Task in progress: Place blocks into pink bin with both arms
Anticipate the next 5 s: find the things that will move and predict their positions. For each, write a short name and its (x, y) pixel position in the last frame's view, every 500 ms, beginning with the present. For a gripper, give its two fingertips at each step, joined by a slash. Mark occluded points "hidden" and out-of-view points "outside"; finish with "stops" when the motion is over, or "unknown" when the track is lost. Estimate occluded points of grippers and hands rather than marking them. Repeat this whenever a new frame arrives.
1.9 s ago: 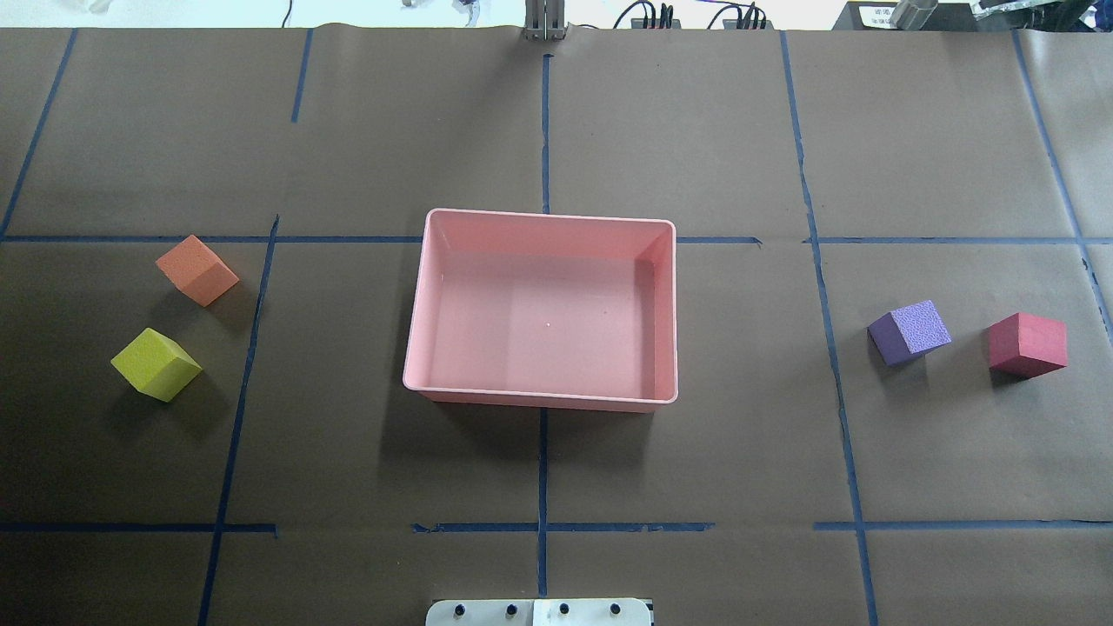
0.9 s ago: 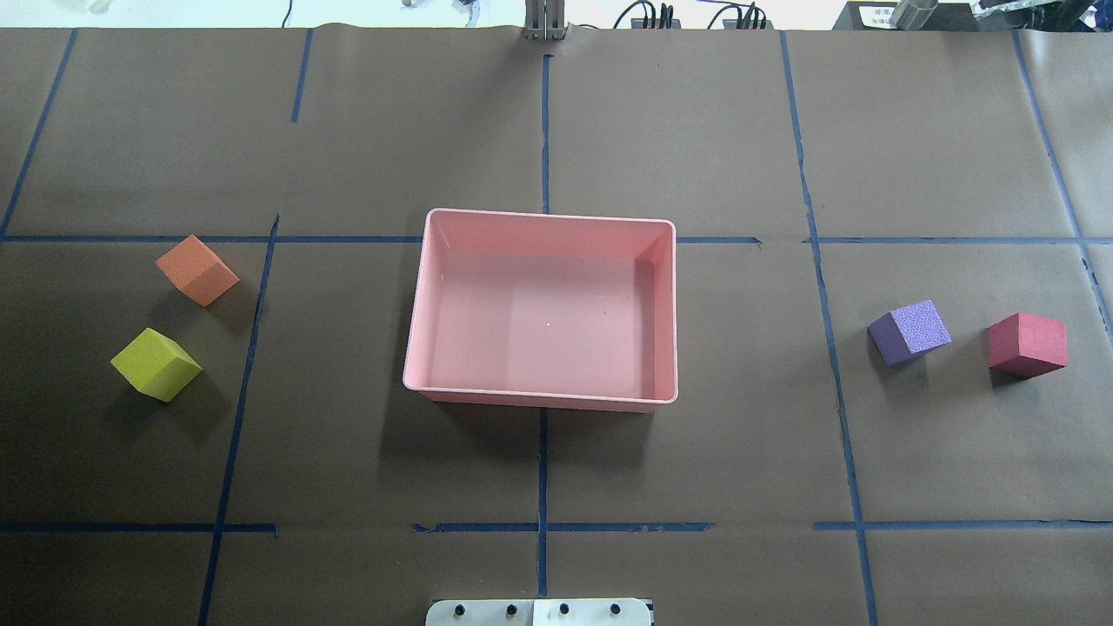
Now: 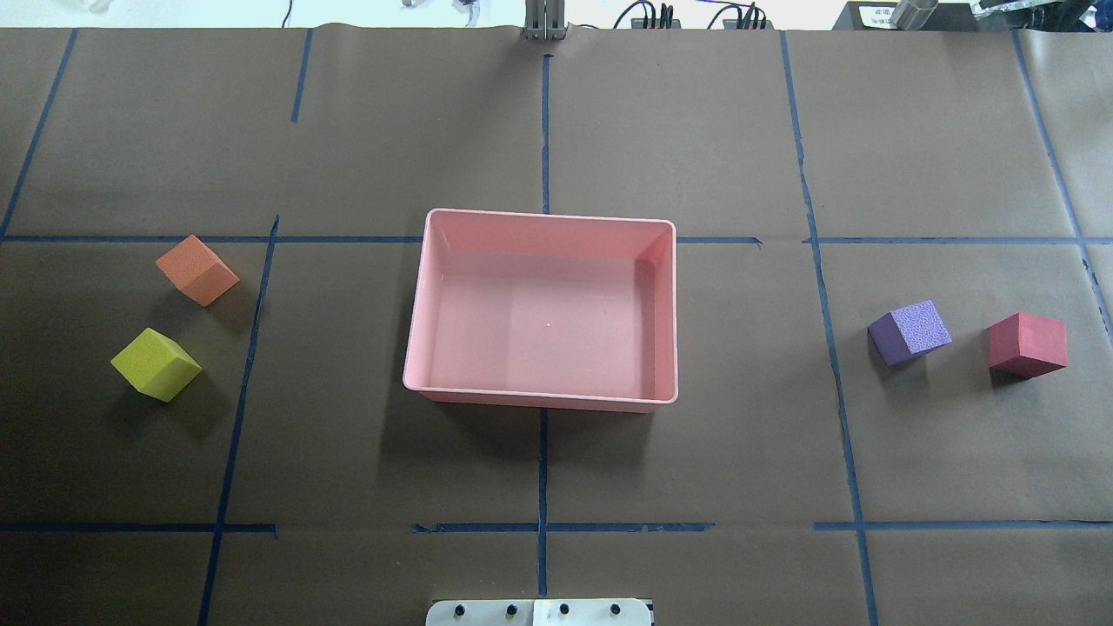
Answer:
red block: (1026, 346) (1026, 346) (1026, 346) (1026, 346) (1026, 346) (1026, 346) (1012, 343) (995, 339) (965, 335) (810, 325) (672, 324)
robot's left gripper: outside outside outside outside outside outside outside outside outside outside (5, 283)/(60, 308)
robot's right gripper: outside (1064, 365)/(1111, 327) (1056, 367)/(1080, 314) (1059, 358)/(1068, 299) (1057, 357)/(1064, 299) (1047, 363)/(1055, 306) (1035, 372)/(1042, 317) (1020, 373)/(1028, 336) (970, 351)/(990, 321) (817, 315)/(854, 300) (640, 328)/(686, 328)

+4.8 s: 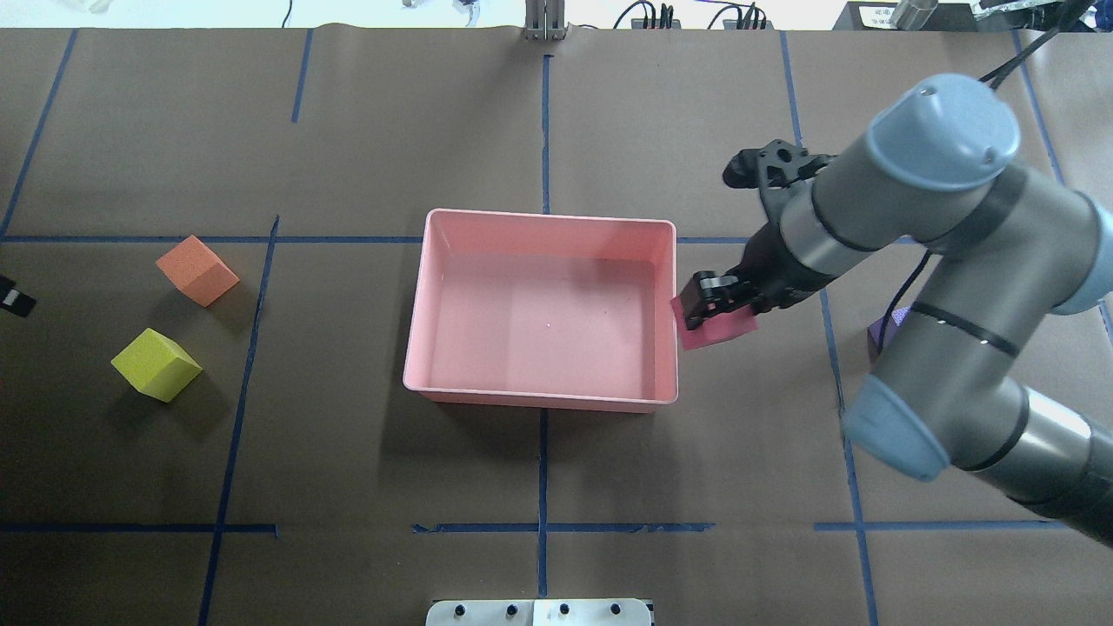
red block: (713, 318) (604, 335) (589, 362) stops
yellow block: (156, 363) (156, 363) (156, 363) (156, 363) (156, 363) (162, 365) (256, 334) (366, 296) (458, 285) (490, 320) (502, 347)
robot's left gripper: outside/(22, 309) (50, 287)/(100, 319) (94, 308)/(140, 346) (112, 334)/(155, 373) (124, 348)/(166, 387) (147, 355)/(175, 380) (231, 327)/(260, 341) (356, 280)/(391, 283) (443, 282)/(480, 284) (477, 319)/(514, 322) (484, 352)/(521, 357)
robot's right gripper: (696, 321)/(740, 315) (578, 335)/(625, 342) (546, 341)/(604, 355) (537, 337)/(606, 353) (544, 327)/(613, 344) (663, 295)/(733, 315) (836, 304)/(909, 308) (910, 330)/(977, 319) (907, 335)/(968, 317) (884, 340)/(942, 321) (870, 353)/(925, 332)

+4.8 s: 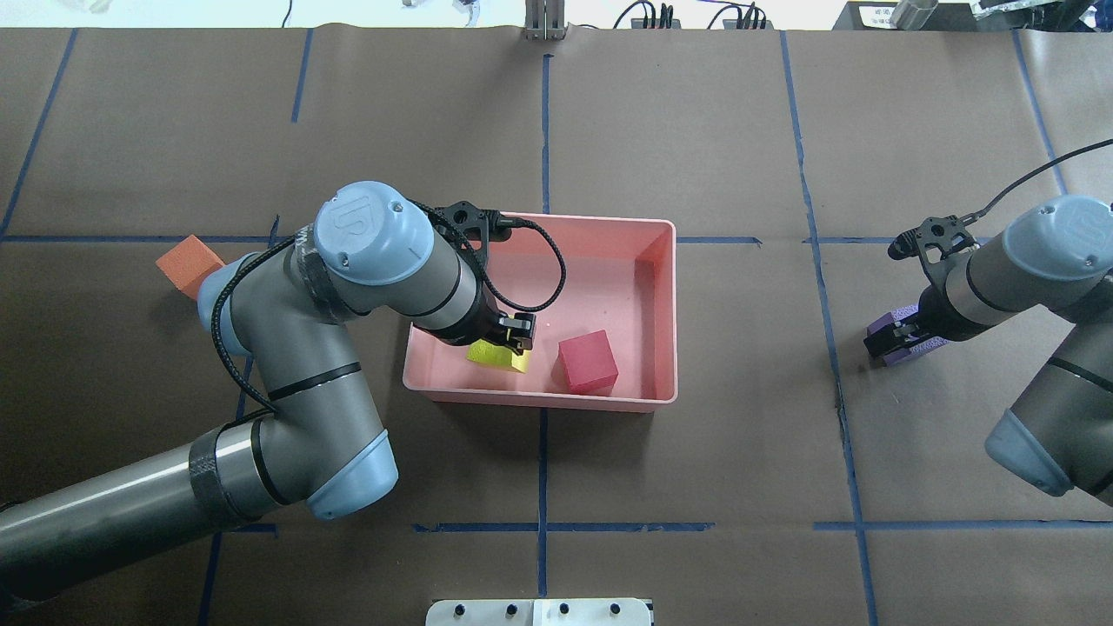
purple block: (906, 334) (890, 319) (874, 304) (729, 271) (620, 289) (605, 297) stops
orange block: (197, 270) (197, 270) (197, 270) (197, 270) (197, 270) (197, 270) (197, 270) (197, 270) (198, 271) (203, 271) (286, 258)
robot's left gripper: (483, 342)/(520, 346) (480, 355)/(529, 363) (475, 318)/(543, 328) (394, 267)/(462, 276) (272, 237)/(329, 264) (201, 216)/(250, 253) (175, 214)/(217, 254) (169, 227)/(210, 264) (173, 238)/(215, 272) (187, 259)/(226, 292) (214, 264)/(242, 287)
robot's right gripper: (874, 351)/(930, 330) (865, 347)/(904, 332) (846, 316)/(884, 305) (706, 266)/(751, 269) (587, 284)/(631, 293) (578, 296)/(619, 305) (568, 296)/(630, 308) (594, 281)/(662, 297) (612, 272)/(682, 290) (629, 257)/(700, 277) (665, 258)/(737, 279)

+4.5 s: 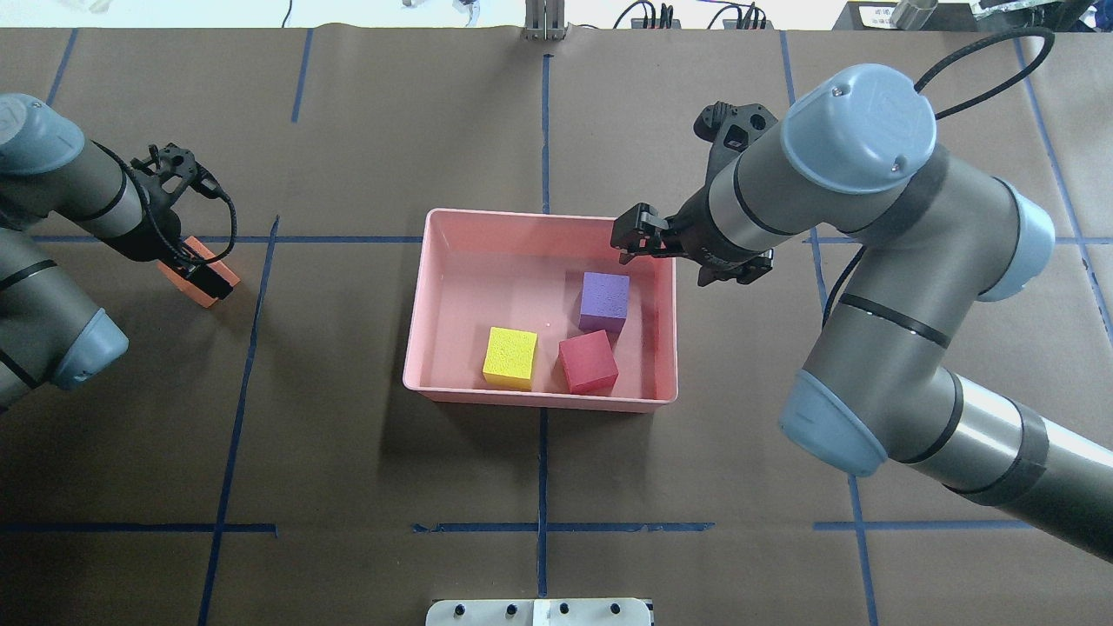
orange block: (198, 271) (281, 259) (364, 246) (443, 248) (498, 286) (507, 287) stops
robot's left gripper: (186, 258)/(225, 291) (211, 265)/(240, 289) (316, 230)/(348, 240) (442, 250)/(480, 252) (488, 278)/(525, 281) (493, 285)/(530, 289) (483, 282)/(543, 290) (479, 276)/(543, 285) (369, 272)/(433, 281) (123, 248)/(179, 272) outside
robot's right gripper: (626, 257)/(698, 277) (662, 257)/(733, 278) (752, 274)/(825, 289) (819, 291)/(892, 298) (826, 294)/(899, 301) (826, 295)/(900, 302) (827, 295)/(900, 302) (846, 294)/(920, 302) (966, 296)/(1040, 296) outside outside

